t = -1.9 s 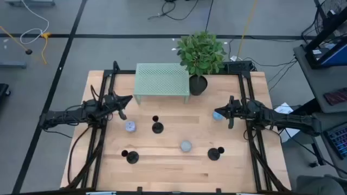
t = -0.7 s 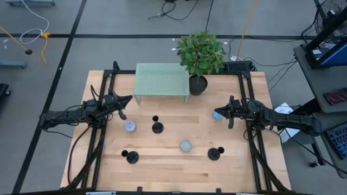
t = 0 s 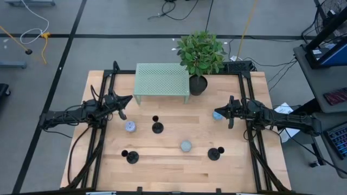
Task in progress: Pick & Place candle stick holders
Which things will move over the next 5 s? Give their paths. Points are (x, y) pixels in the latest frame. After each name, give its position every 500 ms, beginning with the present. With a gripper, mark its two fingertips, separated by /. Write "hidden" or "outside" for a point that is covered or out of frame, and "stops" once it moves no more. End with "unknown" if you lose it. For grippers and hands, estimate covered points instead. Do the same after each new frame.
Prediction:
robot's left gripper: (133, 96)/(133, 97) (133, 96)/(133, 97) (133, 96)/(133, 97) (133, 96)/(133, 97) (133, 96)/(133, 97) (133, 96)/(133, 97) (133, 96)/(133, 97) (133, 96)/(133, 97) (133, 96)/(133, 97) (133, 97)/(133, 98) (136, 105)/(136, 107)
robot's right gripper: (215, 110)/(215, 110) (215, 110)/(215, 110) (215, 110)/(215, 110) (215, 110)/(215, 110) (215, 110)/(215, 110) (215, 110)/(215, 110) (215, 110)/(215, 110) (215, 110)/(215, 110) (215, 110)/(215, 110) (216, 107)/(216, 107) (218, 99)/(218, 99)

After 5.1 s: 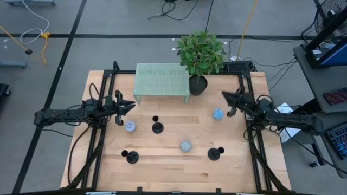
black candlestick holder: (157, 125) (157, 125) (157, 125) (156, 118) (154, 101) (151, 83) (149, 75) (146, 70) (143, 65) stops
robot's left gripper: (136, 103)/(136, 106) (145, 111)/(145, 117) (155, 119)/(154, 125) (161, 122)/(161, 124) (167, 121)/(167, 121) (155, 80)/(155, 80) (148, 62)/(148, 62) (145, 58)/(145, 58) (144, 58)/(145, 58) (141, 61)/(146, 64) (142, 73)/(146, 79)
robot's right gripper: (222, 91)/(222, 91) (223, 92)/(224, 90) (216, 104)/(217, 97) (216, 104)/(217, 97) (215, 104)/(216, 97) (214, 105)/(215, 98) (215, 104)/(216, 97) (215, 104)/(216, 97) (215, 104)/(216, 97) (214, 104)/(216, 97) (212, 107)/(213, 100)

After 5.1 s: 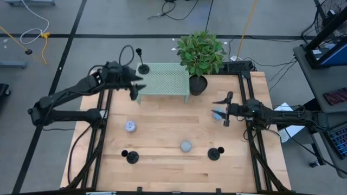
black candlestick holder: (215, 153) (215, 153) (215, 153) (215, 153) (215, 153) (209, 146) (186, 116) (171, 91) (160, 70) (164, 66) (163, 69)
robot's left gripper: (143, 80)/(146, 86) (150, 95)/(151, 102) (158, 97)/(159, 105) (160, 95)/(162, 103) (161, 95)/(162, 103) (160, 92)/(161, 100) (158, 93)/(160, 102) (143, 84)/(145, 94) (140, 84)/(142, 93) stops
robot's right gripper: (211, 111)/(212, 104) (227, 143)/(222, 138) (225, 151)/(219, 145) (222, 156)/(216, 151) (215, 158)/(212, 155) (212, 154)/(212, 154) (180, 113)/(180, 113) (154, 85)/(154, 85) (159, 60)/(159, 60) (162, 59)/(162, 58) (161, 62)/(162, 62)

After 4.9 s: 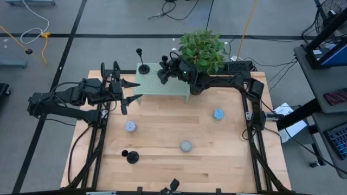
black candlestick holder: (131, 157) (131, 157) (131, 157) (131, 157) (131, 157) (131, 157) (131, 157) (131, 157) (146, 141) (158, 106) (177, 87)
robot's left gripper: (140, 85)/(142, 94) (140, 86)/(142, 95) (139, 89)/(141, 98) (136, 102)/(136, 110) (128, 119)/(128, 126) (130, 139)/(126, 146) (133, 156)/(126, 162) (133, 159)/(133, 159) (150, 140)/(150, 140) (162, 103)/(162, 103) (180, 82)/(180, 82)
robot's right gripper: (161, 62)/(161, 62) (161, 61)/(162, 61) (161, 66)/(164, 63) (161, 72)/(165, 66) (168, 81)/(172, 75) (171, 95)/(173, 89) (170, 100)/(172, 94) (170, 102)/(172, 96) (180, 97)/(182, 90) (193, 103)/(196, 97) (197, 107)/(200, 102)

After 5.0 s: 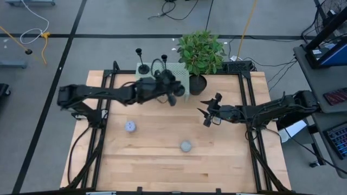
black candlestick holder: (177, 87) (179, 77) (179, 71) stops
robot's left gripper: (180, 82)/(180, 82) (183, 71)/(183, 71) (180, 65)/(180, 65) (181, 63)/(181, 63) (180, 62)/(183, 64) (177, 62)/(181, 65) (175, 64)/(179, 67) (170, 74)/(173, 78) (152, 92)/(154, 97) (132, 97)/(135, 103) (127, 114)/(132, 121)

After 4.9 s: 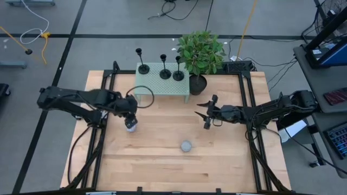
lavender patterned candle: (130, 126) (130, 126) (130, 126) (130, 126) (130, 126) (130, 126) (130, 126) (131, 125) (131, 124) (135, 110) (138, 96)
robot's left gripper: (129, 111)/(134, 118) (126, 121)/(132, 127) (127, 121)/(133, 128) (126, 121)/(134, 129) (124, 122)/(132, 130) (125, 123)/(134, 130) (129, 124)/(137, 131) (129, 124)/(136, 131) (132, 121)/(139, 127) (139, 113)/(147, 117) (148, 105)/(155, 109)

